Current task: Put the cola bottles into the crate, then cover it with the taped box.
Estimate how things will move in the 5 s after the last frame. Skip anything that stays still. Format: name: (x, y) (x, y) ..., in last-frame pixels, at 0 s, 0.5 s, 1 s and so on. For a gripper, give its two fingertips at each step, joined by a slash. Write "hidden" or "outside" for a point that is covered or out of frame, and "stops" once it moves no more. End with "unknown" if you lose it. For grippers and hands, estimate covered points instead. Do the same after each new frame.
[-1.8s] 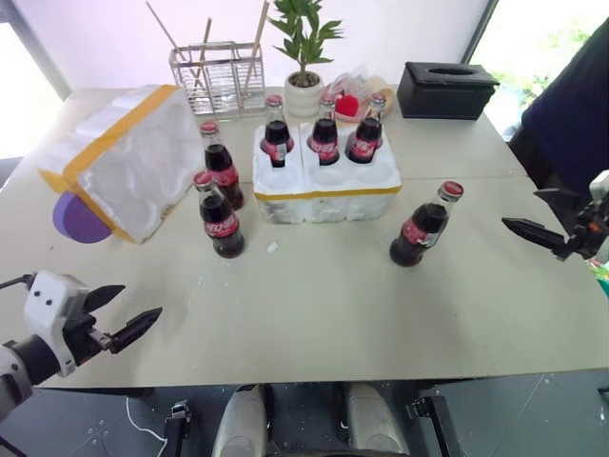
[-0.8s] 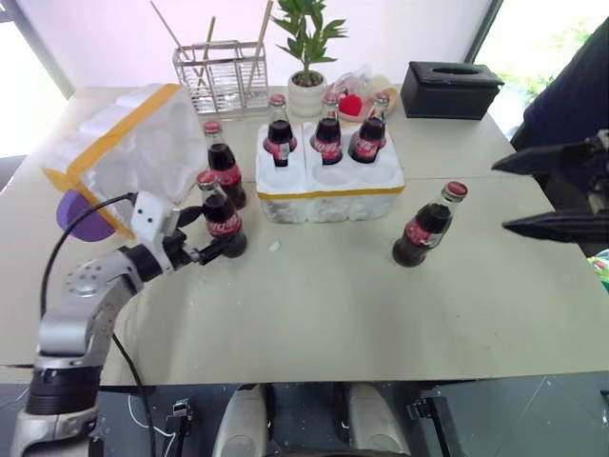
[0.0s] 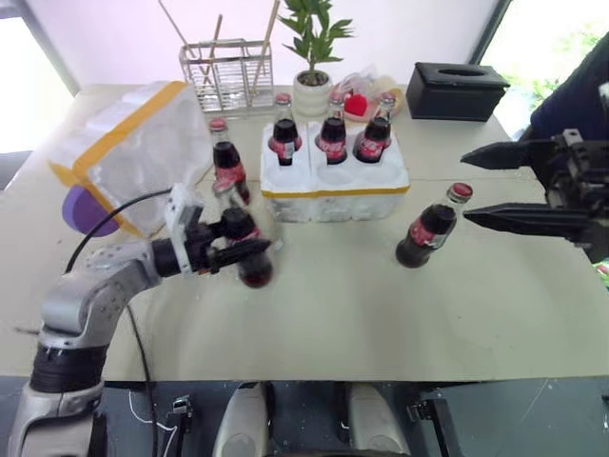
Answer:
glass cola bottle: (244, 237) (322, 111) (334, 150) (335, 158) stops
glass cola bottle: (224, 169) (224, 169) (224, 169) (227, 167) (233, 166) (229, 170) (233, 168) (279, 123) (280, 133) (280, 149) (283, 159)
left gripper: (242, 221)/(270, 243) (327, 105)/(354, 113) (329, 141)/(355, 161) (265, 151)/(299, 174) (201, 156)/(237, 172) (218, 154)/(245, 171) (233, 158)/(253, 174) (278, 115)/(300, 131) (278, 125)/(300, 146) (280, 142)/(301, 166) (276, 150)/(294, 181)
right gripper: (461, 159)/(462, 214) (456, 155)/(447, 205) (459, 156)/(445, 202) (453, 155)/(437, 199) (444, 157)/(429, 200) (434, 156)/(420, 199) (436, 154)/(419, 195) (441, 154)/(420, 193) (449, 159)/(423, 193) (448, 161)/(422, 196) (463, 191)/(436, 222)

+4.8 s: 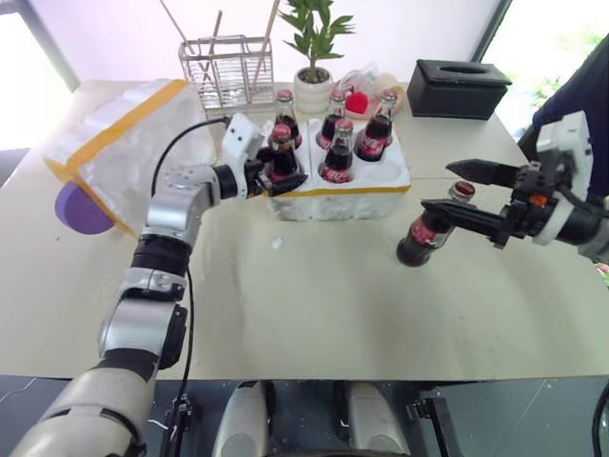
glass cola bottle: (426, 227) (426, 227) (426, 227) (433, 224) (428, 127) (393, 134) (378, 154) stops
white foam box with yellow tape: (128, 161) (128, 161) (128, 161) (128, 161) (128, 161) (128, 161) (128, 161) (128, 161) (128, 161) (134, 152) (134, 123)
left gripper: (283, 150)/(307, 176) (269, 152)/(279, 189) (299, 183)/(309, 223) (308, 194)/(319, 234) (280, 175)/(297, 211) (260, 170)/(281, 203) (171, 175)/(198, 211) (50, 181)/(83, 217) (52, 180)/(83, 207) (84, 197)/(99, 217) (84, 169)/(95, 180)
right gripper: (445, 167)/(421, 203) (484, 224)/(455, 248) (455, 227)/(422, 237) (435, 226)/(405, 225) (419, 133)/(391, 137) (385, 145)/(360, 150) (413, 137)/(383, 161) (456, 116)/(432, 156) (442, 96)/(428, 154) (459, 91)/(439, 149) (450, 125)/(429, 174)

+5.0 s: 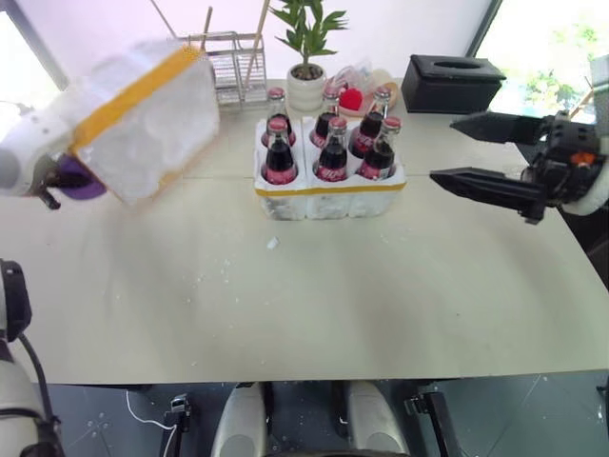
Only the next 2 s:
white foam box with yellow tape: (134, 123) (288, 32) (345, 62) (344, 94) (342, 126)
left gripper: (84, 169)/(95, 180) (193, 44)/(200, 58) (239, 58)/(242, 73) (247, 88)/(249, 107) (254, 118)/(256, 140)
right gripper: (450, 125)/(429, 174) (448, 150)/(425, 192) (456, 149)/(431, 188) (459, 147)/(431, 183) (461, 145)/(432, 178)

